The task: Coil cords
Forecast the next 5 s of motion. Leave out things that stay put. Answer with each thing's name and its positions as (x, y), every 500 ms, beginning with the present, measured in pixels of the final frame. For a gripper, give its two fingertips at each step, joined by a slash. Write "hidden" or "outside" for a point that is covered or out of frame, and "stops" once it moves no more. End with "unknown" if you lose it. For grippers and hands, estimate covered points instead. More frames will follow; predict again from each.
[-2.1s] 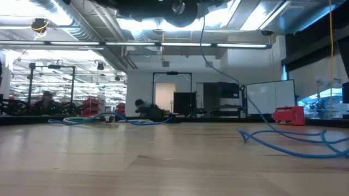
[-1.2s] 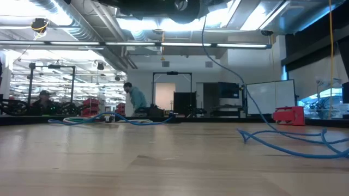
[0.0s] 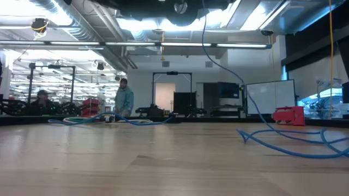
blue cord: (278, 131) (280, 126) (283, 121) (284, 118) (284, 117) (281, 119) (270, 121) (251, 109) (251, 106) (258, 106) (256, 106)
black spool: (181, 9) (179, 7) (178, 4) hidden hidden hidden hidden hidden (186, 26) (177, 21) hidden
robot's left gripper: (171, 11)/(171, 11) (172, 10)/(172, 9) (177, 12)/(178, 6) (209, 17)/(214, 12) (212, 21)/(215, 18) (214, 13)/(214, 13) (196, 36)/(196, 36) (169, 16)/(169, 16) (166, 9)/(167, 9) (179, 7)/(179, 7) (185, 0)/outside
robot's right gripper: (188, 3)/(189, 7) (188, 6)/(188, 6) outside outside outside outside outside outside (195, 23)/(195, 23) (183, 23)/(183, 23) (177, 4)/(177, 4)

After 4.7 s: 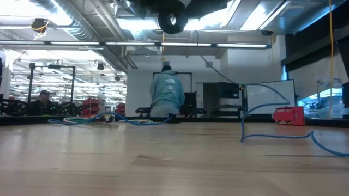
blue cord: (261, 106) (253, 106) (246, 106) (245, 106) (242, 107) (232, 119) (234, 127) (234, 130) (237, 128) (239, 120) (235, 113)
black spool: (173, 20) hidden hidden hidden hidden hidden (174, 22) (170, 25) (171, 17) (174, 5) (172, 2)
robot's left gripper: (183, 6)/(184, 6) (185, 0)/outside (181, 14)/(184, 10) (179, 19)/(181, 16) (181, 21)/(181, 20) (169, 25)/(169, 25) (155, 10)/(156, 10) (159, 11)/(159, 11) (176, 8)/(176, 8) (180, 15)/(180, 15) (170, 23)/(172, 21)
robot's right gripper: (181, 18)/(181, 18) outside outside outside outside outside (190, 4)/(190, 4) (179, 31)/(179, 31) (173, 26)/(174, 26) (173, 9)/(173, 9) (175, 5)/(175, 5)

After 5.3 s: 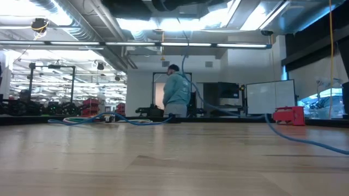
blue cord: (232, 113) (232, 113) (232, 113) (234, 117) (237, 109) (239, 107) (238, 113) (235, 118) (235, 112) (239, 103) (238, 105)
black spool: (166, 2) (166, 2) (165, 2) hidden hidden hidden hidden hidden hidden hidden (181, 20)
robot's left gripper: (150, 18)/(151, 15) outside outside outside outside (185, 0)/(185, 0) (183, 2)/(183, 2) (178, 19)/(178, 19) (173, 19)/(173, 19) (164, 0)/(164, 0) outside
robot's right gripper: (175, 5)/(175, 5) (175, 5)/(175, 5) (174, 4)/(174, 4) outside outside outside outside outside outside outside (190, 33)/(190, 33)

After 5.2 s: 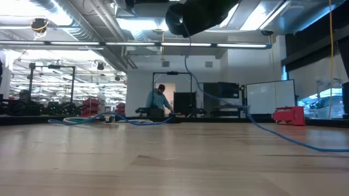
blue cord: (237, 106) (237, 107) (237, 107) (240, 113) (241, 108) (250, 98) (250, 91) (252, 90) stops
black spool: (181, 20) (181, 19) (177, 10) (171, 5) (173, 3) hidden hidden hidden hidden hidden hidden
robot's left gripper: outside outside outside outside outside outside outside outside outside (190, 5)/(191, 1) outside
robot's right gripper: (185, 38)/(186, 38) (182, 37)/(182, 37) (178, 28)/(178, 28) (173, 19)/(173, 19) (174, 10)/(174, 10) (174, 2)/(174, 2) outside stops

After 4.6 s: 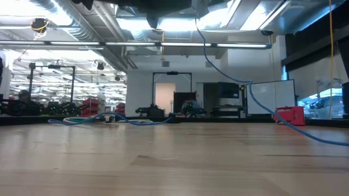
blue cord: (252, 93) (253, 92) (252, 93) (238, 112) (224, 129) (225, 127) (228, 126) (225, 135) (223, 133) (218, 131) (217, 131)
black spool: hidden hidden hidden hidden (182, 10) (176, 12) (171, 12) (173, 4) (175, 4) (172, 7) (171, 5)
robot's left gripper: (191, 4)/(191, 1) outside (192, 5)/(192, 5) (175, 14)/(175, 14) outside outside outside outside (154, 9)/(154, 7) (154, 11)/(153, 10) (163, 7)/(162, 5)
robot's right gripper: outside outside outside outside (188, 22)/(188, 22) (179, 37)/(179, 37) (172, 28)/(172, 28) (176, 13)/(176, 13) (174, 24)/(175, 24) (169, 22)/(169, 22) (166, 24)/(167, 24)

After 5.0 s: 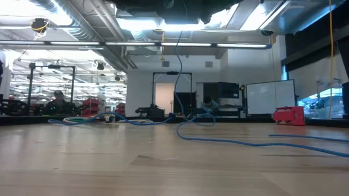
robot's left gripper: (163, 7)/(162, 5) (162, 6)/(162, 6) (162, 7)/(162, 7) (162, 8)/(162, 8) (160, 12)/(160, 12) (160, 8)/(160, 8) (160, 8)/(160, 8) (160, 7)/(160, 7) (158, 7)/(157, 5) (146, 39)/(145, 36) (176, 68)/(177, 65)
robot's right gripper: (166, 24)/(167, 24) (168, 25)/(170, 26) (183, 10)/(185, 11) (181, 9)/(184, 11) outside outside outside/(180, 0) outside/(179, 0) stops

